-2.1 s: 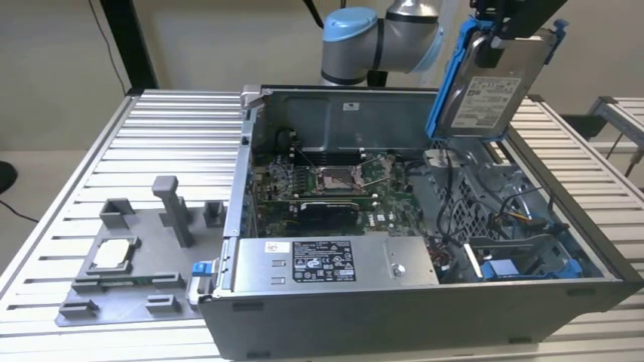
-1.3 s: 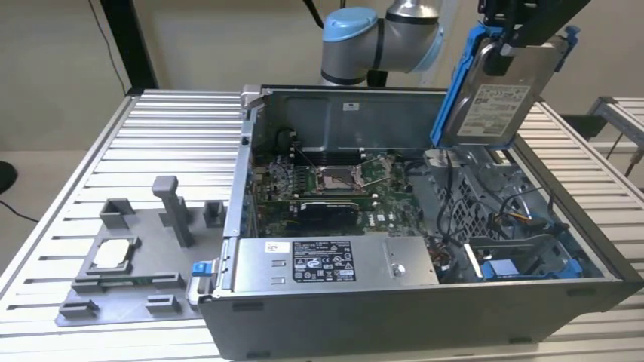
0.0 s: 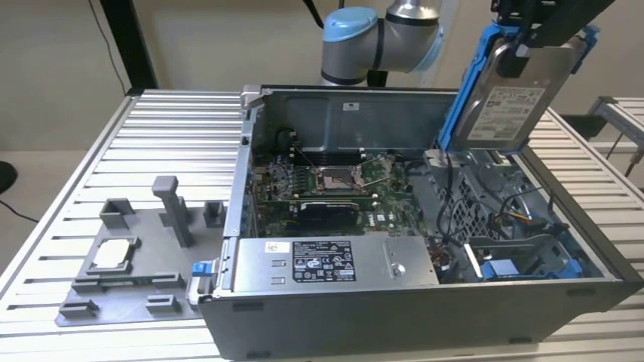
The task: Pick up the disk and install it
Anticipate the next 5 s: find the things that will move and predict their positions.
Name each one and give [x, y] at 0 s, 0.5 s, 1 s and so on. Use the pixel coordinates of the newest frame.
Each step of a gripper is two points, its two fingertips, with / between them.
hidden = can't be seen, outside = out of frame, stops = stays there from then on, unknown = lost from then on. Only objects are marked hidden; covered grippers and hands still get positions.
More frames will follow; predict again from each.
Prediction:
hard drive in blue caddy: [513, 93] [521, 96] [528, 99] [535, 102] [543, 106] [551, 114] [562, 124] [573, 135] [583, 147] [584, 149] [586, 152]
gripper: [505, 64]/[505, 64] [511, 58]/[511, 58] [517, 61]/[517, 61] [526, 68]/[526, 68] [535, 76]/[535, 76] [546, 84]/[546, 84] [557, 93]/[557, 93] [570, 104]/[570, 104] [584, 115]/[584, 115] [592, 121]/[592, 121] [593, 122]/[593, 122]

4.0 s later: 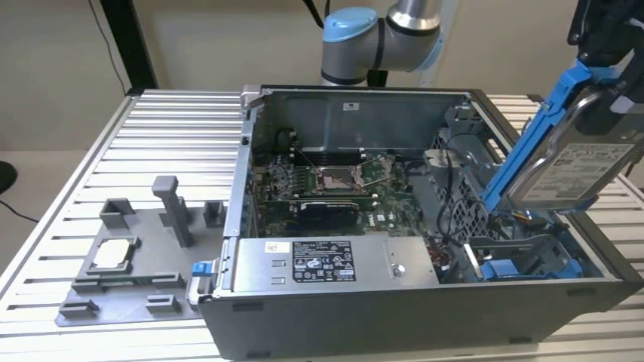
hard drive in blue caddy: [583, 147] [584, 149] [586, 152] [587, 154] [589, 157] [587, 163] [582, 173] [578, 182] [573, 188] [568, 195] [563, 201]
gripper: [584, 115]/[584, 115] [592, 121]/[592, 121] [593, 122]/[593, 122] [593, 122]/[593, 122] [591, 124]/[591, 124] [588, 134]/[588, 134] [583, 144]/[583, 144] [579, 152]/[579, 152] [575, 161]/[575, 161] [570, 168]/[570, 168] [565, 176]/[565, 176]

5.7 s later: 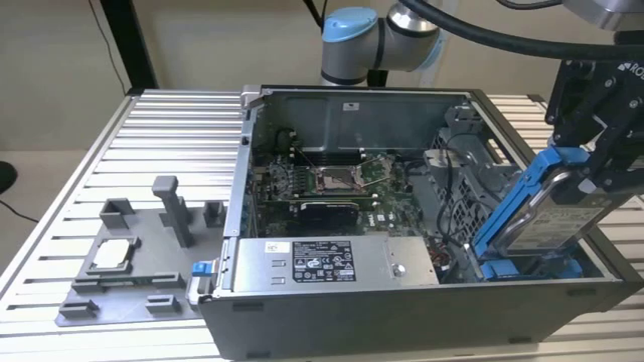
hard drive in blue caddy: [556, 208] [553, 212] [548, 217] [543, 222] [542, 224] [540, 226] [538, 228] [527, 241] [502, 274] stops
gripper: [560, 182]/[560, 182] [556, 186]/[556, 186] [552, 191]/[552, 191] [547, 197]/[547, 197] [542, 203]/[542, 203] [540, 206]/[540, 206] [540, 206]/[540, 206] [526, 167]/[573, 235] stops

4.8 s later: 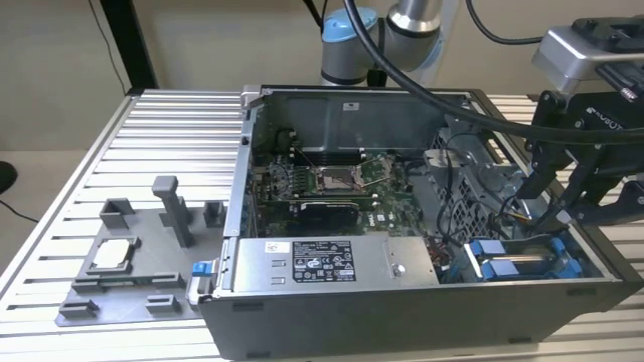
gripper: [526, 167]/[572, 235] [526, 168]/[572, 236] [526, 168]/[572, 236] [526, 168]/[572, 236] [530, 168]/[577, 236] [533, 170]/[581, 238] [535, 172]/[582, 239] [534, 176]/[580, 242] [537, 176]/[581, 241] [533, 175]/[575, 236] [528, 177]/[568, 238]

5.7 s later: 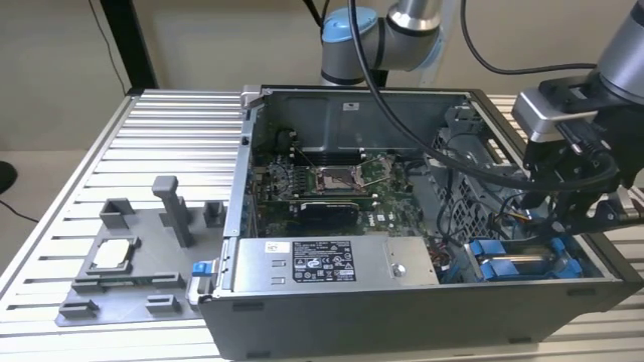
gripper: [528, 180]/[568, 240] [526, 182]/[565, 242] [525, 183]/[565, 243] [525, 183]/[565, 243] [525, 184]/[564, 244] [528, 190]/[560, 239] [538, 218]/[538, 218] [538, 218]/[538, 218] [533, 219]/[533, 219] [537, 221]/[537, 221] [539, 222]/[539, 222]

